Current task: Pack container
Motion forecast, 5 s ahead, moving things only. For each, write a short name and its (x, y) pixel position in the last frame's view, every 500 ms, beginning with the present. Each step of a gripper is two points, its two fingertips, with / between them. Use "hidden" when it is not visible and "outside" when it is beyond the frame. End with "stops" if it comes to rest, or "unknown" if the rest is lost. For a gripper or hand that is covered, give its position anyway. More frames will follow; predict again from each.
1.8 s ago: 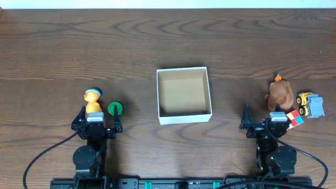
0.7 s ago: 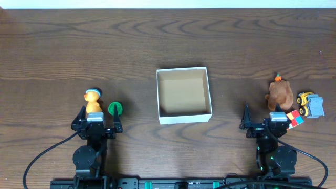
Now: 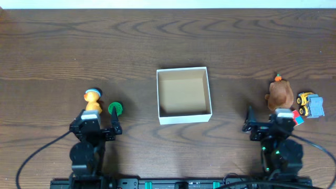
yellow and grey toy truck: (310, 105) hidden (310, 105) (310, 105) (310, 105) (310, 105) (309, 104) (308, 104) (308, 103) (309, 68) (233, 56)
left gripper: (83, 110)/(114, 107) (78, 115)/(109, 109) stops
right gripper: (250, 107)/(281, 108) (278, 100)/(307, 112) (308, 80)/(335, 83) (308, 87)/(335, 87) (301, 98)/(330, 98) (300, 100)/(327, 100) (302, 100)/(322, 101) (304, 100)/(318, 101) (304, 99)/(318, 100) (305, 65)/(320, 68) (227, 55)/(245, 55)

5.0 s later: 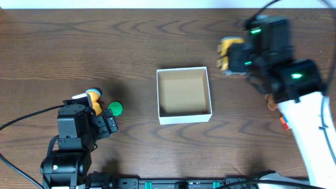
yellow and grey toy truck: (233, 56) (211, 75) (193, 91) (192, 94) (192, 94) (193, 94) (194, 94) (198, 92) stops
right gripper: (227, 55)/(245, 55) (204, 72)/(221, 72) (185, 86)/(202, 86) (184, 87)/(204, 87) (177, 90)/(192, 86) (169, 98)/(184, 91) (174, 96)/(187, 92) (180, 91)/(191, 89) (196, 66)/(217, 64) (232, 58)/(260, 58) (269, 73)/(295, 76)

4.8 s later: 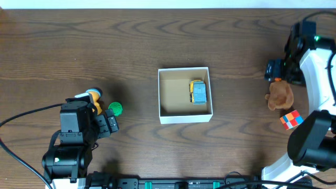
brown plush capybara: (280, 94) (278, 85) (276, 76) (227, 54) (184, 80) (174, 88) (174, 92) stops
right gripper: (268, 73)/(297, 76) (269, 73)/(291, 76) (271, 72)/(285, 75) (225, 61)/(236, 61) (177, 85)/(190, 87) (165, 90)/(183, 93) (162, 90)/(185, 94) (207, 64)/(232, 71) (241, 63)/(265, 75) (260, 82)/(281, 101) (280, 102)/(298, 128)

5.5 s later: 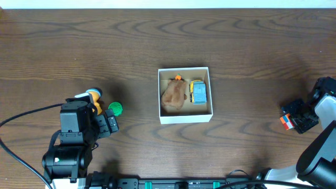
multicoloured puzzle cube: (292, 120) (284, 107) (277, 94) hidden hidden hidden hidden (191, 108) stops
left gripper: (79, 117)/(111, 110) (79, 117)/(111, 110) (79, 117)/(111, 110) (79, 117)/(111, 110) (79, 117)/(111, 110) (79, 117)/(111, 110) (79, 117)/(111, 110) (78, 116)/(110, 109) (77, 114)/(107, 105) (76, 112)/(104, 102) (79, 113)/(101, 104)
right gripper: (286, 110)/(297, 129) (279, 99)/(289, 116) (272, 87)/(282, 103) (218, 96)/(230, 98) (193, 106)/(208, 105) (193, 97)/(211, 98) (195, 83)/(217, 86) (207, 74)/(232, 81) (238, 78)/(263, 89) (269, 81)/(295, 98) (278, 82)/(303, 100)

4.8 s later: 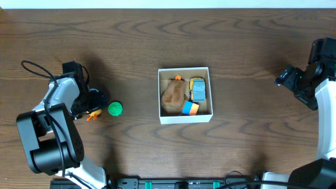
yellow toy duck with blue cap: (93, 103) (92, 104) (96, 59) (134, 77) (172, 96) (178, 106) (177, 109) stops
left gripper: (77, 114)/(103, 103) (84, 110)/(98, 104) (88, 63)/(99, 64) (128, 77)/(137, 82) (167, 90)/(175, 100) (173, 94)/(182, 106) (129, 87)/(151, 96) (97, 92)/(127, 90) (98, 106)/(127, 97) (100, 112)/(129, 102) (106, 111)/(124, 105)

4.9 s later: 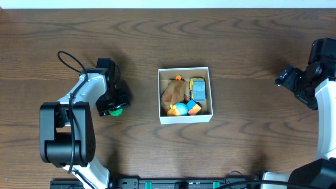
round green ridged toy: (116, 109) (117, 109) hidden hidden hidden hidden (187, 78) stops
left gripper: (105, 111)/(125, 104) (110, 110)/(122, 106) (114, 88)/(126, 89) (143, 83)/(154, 88) (178, 88)/(188, 96) (163, 85)/(180, 98) (96, 77)/(127, 76) (88, 85)/(119, 79) (86, 119)/(118, 115) (86, 121)/(118, 117) (87, 122)/(118, 118)
right gripper: (278, 82)/(303, 100) (278, 82)/(303, 100) (278, 82)/(303, 100) (278, 82)/(303, 100) (278, 82)/(303, 100) (277, 81)/(302, 99) (240, 65)/(271, 70) (243, 66)/(274, 70) (255, 109)/(284, 117) (256, 111)/(286, 119) (257, 112)/(286, 118)

